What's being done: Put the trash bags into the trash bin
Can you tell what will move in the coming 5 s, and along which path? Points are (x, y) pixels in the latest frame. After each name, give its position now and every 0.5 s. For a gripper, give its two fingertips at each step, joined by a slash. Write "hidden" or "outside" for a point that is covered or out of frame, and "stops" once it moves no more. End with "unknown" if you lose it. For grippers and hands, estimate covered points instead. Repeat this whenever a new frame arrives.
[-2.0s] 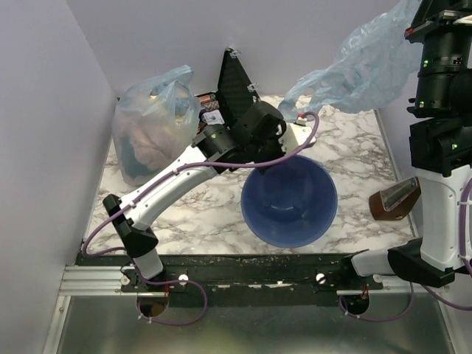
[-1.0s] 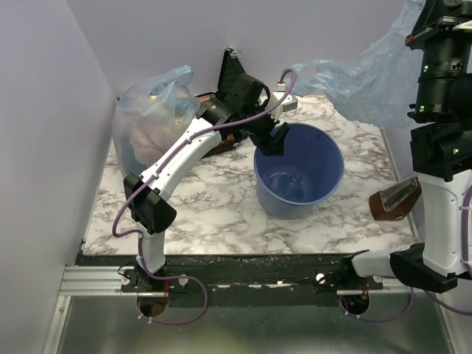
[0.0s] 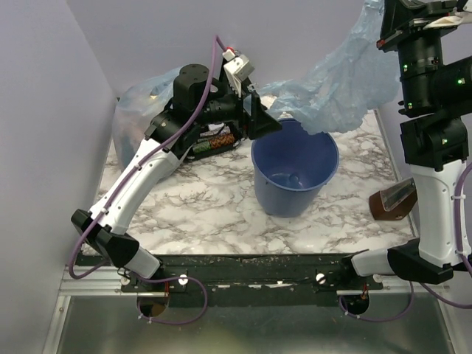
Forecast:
empty light blue trash bag: (344, 85) (336, 85) (336, 88) (310, 100) (291, 115) (295, 125) (297, 142) (299, 136) (300, 142) (290, 140) (293, 153)
robot's left gripper: (268, 109)/(282, 125) (260, 103)/(270, 120) (265, 111)/(269, 116) (242, 81)/(242, 81) (240, 109)/(240, 109) (247, 111)/(247, 111) (255, 110)/(255, 110) (260, 85)/(260, 85) (277, 99)/(277, 99) (248, 100)/(248, 100) (285, 128)/(285, 128)
robot's right gripper: outside outside outside (367, 45)/(367, 45) (332, 110)/(332, 110) (360, 122)/(360, 122) (340, 120)/(340, 120) (331, 103)/(331, 103) (337, 117)/(337, 117) (296, 116)/(296, 116) (305, 141)/(305, 141)

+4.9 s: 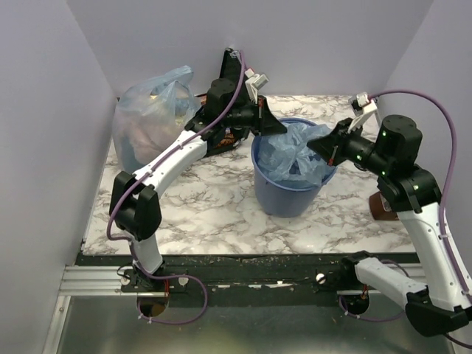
robot's left gripper: (286, 128)/(286, 128) (263, 104)/(263, 104) (247, 90)/(247, 90) (238, 125)/(238, 125) (231, 129)/(231, 129) (223, 147)/(226, 150) (215, 113)/(227, 126) (223, 106)/(233, 122) (240, 127)/(242, 131) (234, 136)/(234, 136) (228, 154)/(228, 154)
robot's right gripper: (308, 141)/(308, 141) (305, 122)/(305, 122) (337, 99)/(337, 99) (334, 129)/(334, 129) (342, 144)/(342, 144) (343, 168)/(348, 166) (345, 140)/(365, 132) (334, 139)/(349, 133) (337, 143)/(342, 141) (347, 151)/(347, 151) (343, 185)/(344, 184)

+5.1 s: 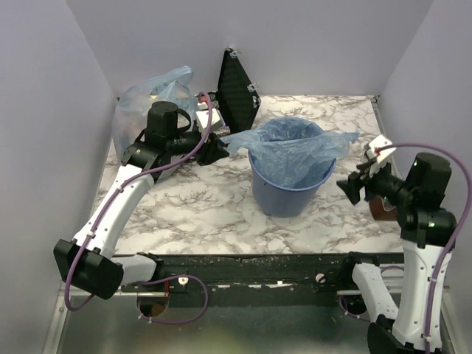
empty light blue trash bag: (293, 149) (291, 150) (291, 151) (292, 154) (292, 156) (292, 157) (289, 164) stops
robot's left gripper: (226, 145)/(230, 154) (230, 122)/(237, 145) (235, 147)/(235, 147) (229, 154)/(229, 154) (228, 182)/(228, 182) (230, 160)/(230, 160) (225, 188)/(225, 188) (229, 187)/(229, 190) (213, 175)/(219, 203) (221, 139)/(236, 151) (224, 128)/(239, 139)
robot's right gripper: (337, 180)/(357, 165) (332, 140)/(350, 125) (338, 140)/(338, 140) (339, 176)/(339, 176) (341, 191)/(341, 191) (345, 185)/(345, 185) (339, 205)/(339, 205) (336, 197)/(338, 195) (340, 193)/(355, 178) (331, 132)/(344, 129) (282, 128)/(282, 128)

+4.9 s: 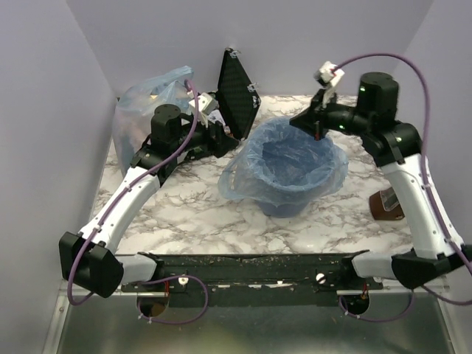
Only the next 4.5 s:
robot's left gripper: (224, 130)/(239, 141) (220, 126)/(235, 138) (214, 125)/(231, 138) (213, 129)/(229, 143) (220, 139)/(235, 150) (230, 151)/(242, 154) (217, 134)/(228, 137) (232, 150)/(240, 153) (228, 157)/(240, 159) (195, 120)/(216, 128)
robot's right gripper: (291, 120)/(291, 120) (277, 160)/(277, 160) (282, 168)/(282, 168) (275, 188)/(275, 188) (277, 181)/(277, 181) (276, 190)/(276, 190) (274, 171)/(274, 171) (275, 155)/(275, 155) (285, 121)/(302, 109) (327, 105)/(358, 102)

